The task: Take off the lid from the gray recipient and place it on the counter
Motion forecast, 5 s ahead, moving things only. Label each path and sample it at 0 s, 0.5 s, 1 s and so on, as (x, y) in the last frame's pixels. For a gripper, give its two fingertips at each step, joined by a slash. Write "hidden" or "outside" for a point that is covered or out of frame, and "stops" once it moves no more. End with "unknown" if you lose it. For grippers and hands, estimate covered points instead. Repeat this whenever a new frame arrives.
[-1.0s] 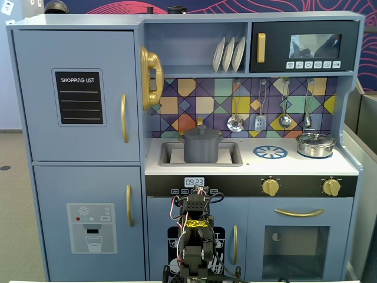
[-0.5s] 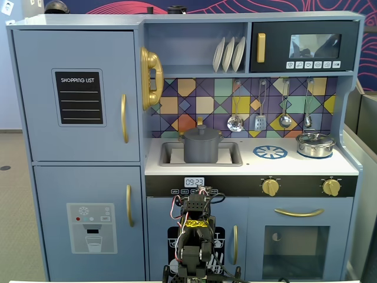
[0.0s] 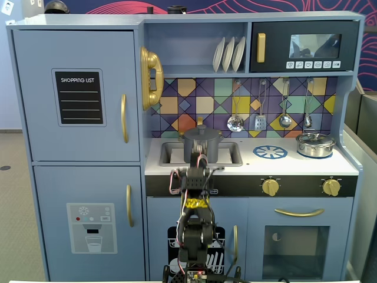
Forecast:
round gray lid: (201, 133) (201, 133) (201, 133) (201, 133) (201, 133) (201, 132) (211, 118) (254, 130) (258, 143) (262, 156) (263, 159)
black robot gripper: (199, 165)/(202, 165) (197, 132)/(202, 132) (195, 128)/(209, 128) (197, 127)/(212, 127) (199, 128)/(207, 128) (197, 127)/(204, 127) (207, 113)/(214, 113) (250, 125)/(256, 126) (254, 138)/(261, 139) (259, 150)/(265, 151) (259, 152)/(270, 156)

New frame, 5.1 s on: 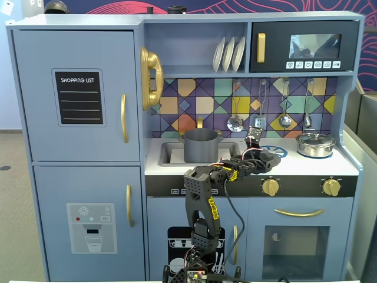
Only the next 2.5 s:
black robot gripper: (259, 152)/(271, 156) (239, 145)/(251, 149) (210, 171)/(218, 173) (194, 204)/(199, 204) (193, 209)/(198, 209) (194, 209)/(198, 209)

